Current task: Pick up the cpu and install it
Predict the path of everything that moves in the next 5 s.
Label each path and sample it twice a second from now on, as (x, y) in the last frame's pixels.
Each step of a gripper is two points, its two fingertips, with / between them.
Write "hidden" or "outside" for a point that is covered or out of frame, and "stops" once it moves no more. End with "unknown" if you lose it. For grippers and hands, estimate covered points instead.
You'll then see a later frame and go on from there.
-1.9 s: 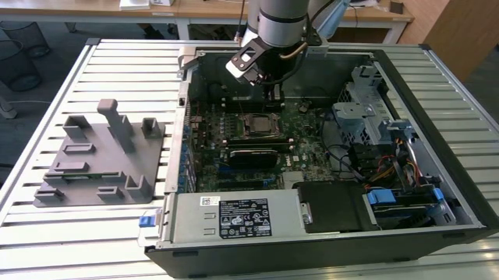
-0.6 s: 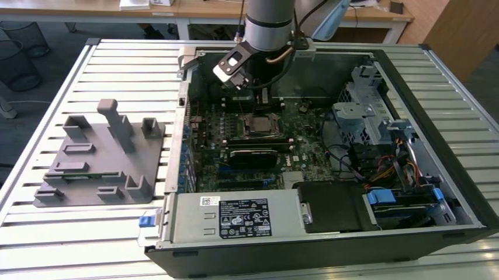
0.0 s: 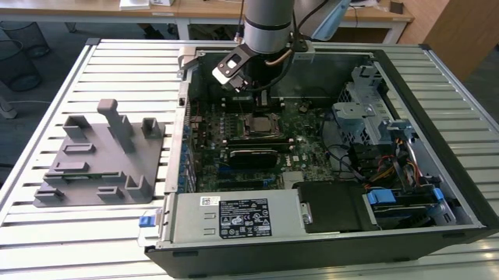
gripper: (256, 119)/(256, 119) (256, 120)/(256, 119) (254, 121)/(254, 120) (252, 124)/(252, 123) (251, 126)/(251, 125) (249, 127)/(249, 126) stops

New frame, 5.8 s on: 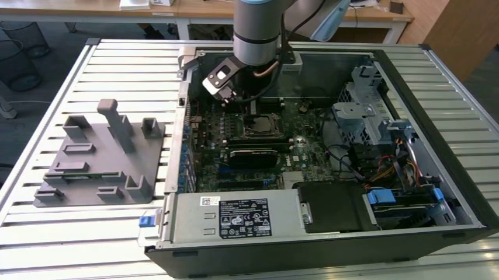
gripper: (247, 127)/(247, 126) (250, 127)/(250, 126) (252, 127)/(252, 126) (254, 127)/(254, 126) (255, 127)/(255, 126) (255, 127)/(255, 126) (255, 126)/(255, 125) (255, 123)/(255, 123) (256, 120)/(256, 119) (256, 115)/(256, 114) (257, 109)/(257, 109)

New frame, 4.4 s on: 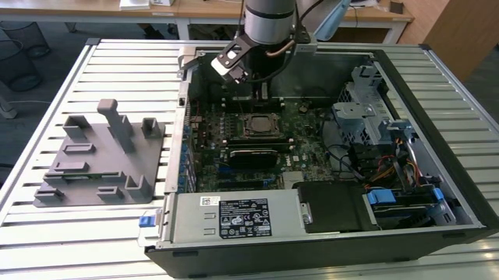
gripper: (256, 116)/(256, 115) (257, 111)/(257, 110) (257, 106)/(257, 105) stops

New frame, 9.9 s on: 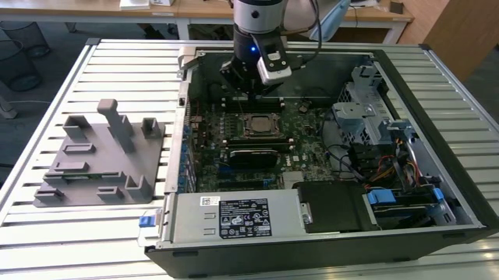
gripper: (251, 110)/(250, 110) (251, 110)/(250, 110) (251, 110)/(250, 110) (249, 110)/(248, 110) (247, 111)/(246, 111) (247, 111)/(246, 111) (247, 111)/(246, 111) (246, 110)/(245, 110) (244, 110)/(243, 110) stops

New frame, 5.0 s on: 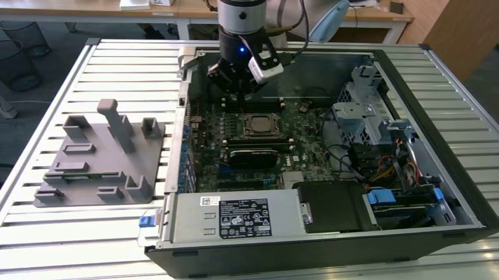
gripper: (240, 110)/(239, 110) (238, 109)/(237, 109) (236, 109)/(235, 109) (234, 109)/(233, 109) (233, 106)/(232, 106) (231, 104)/(230, 104) stops

